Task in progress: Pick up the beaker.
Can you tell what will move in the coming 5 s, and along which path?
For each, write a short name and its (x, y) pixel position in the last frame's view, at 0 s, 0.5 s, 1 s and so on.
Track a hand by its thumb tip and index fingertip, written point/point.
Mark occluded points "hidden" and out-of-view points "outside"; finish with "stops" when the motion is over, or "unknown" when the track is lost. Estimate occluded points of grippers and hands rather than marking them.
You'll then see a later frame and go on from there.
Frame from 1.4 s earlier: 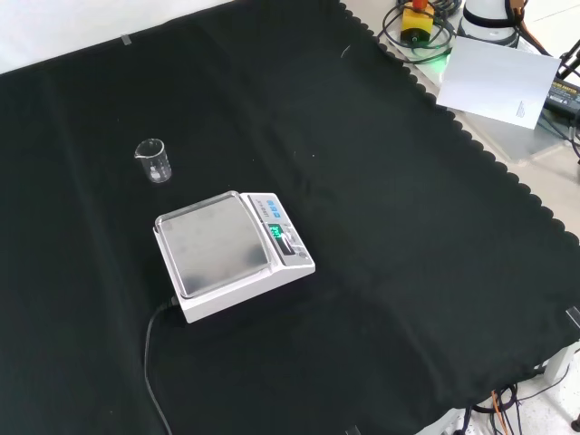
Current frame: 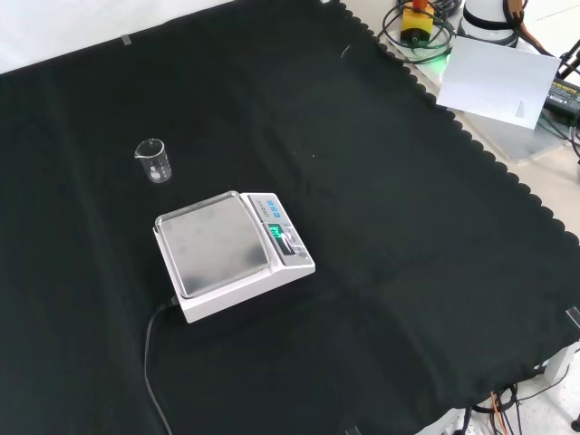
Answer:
clear glass beaker: (154, 161) (154, 161) (154, 161) (154, 161) (154, 161) (154, 161) (154, 161) (155, 161) (159, 159) (167, 152) (169, 139)
white robot hand: outside (293, 47)/(251, 37) (263, 89)/(222, 81) (238, 112)/(177, 103) (217, 133)/(159, 131) (199, 135)/(143, 135) (185, 142)/(131, 144) (181, 151)/(130, 153) (186, 159)/(136, 164) (185, 154)/(150, 159) (180, 143)/(158, 146)

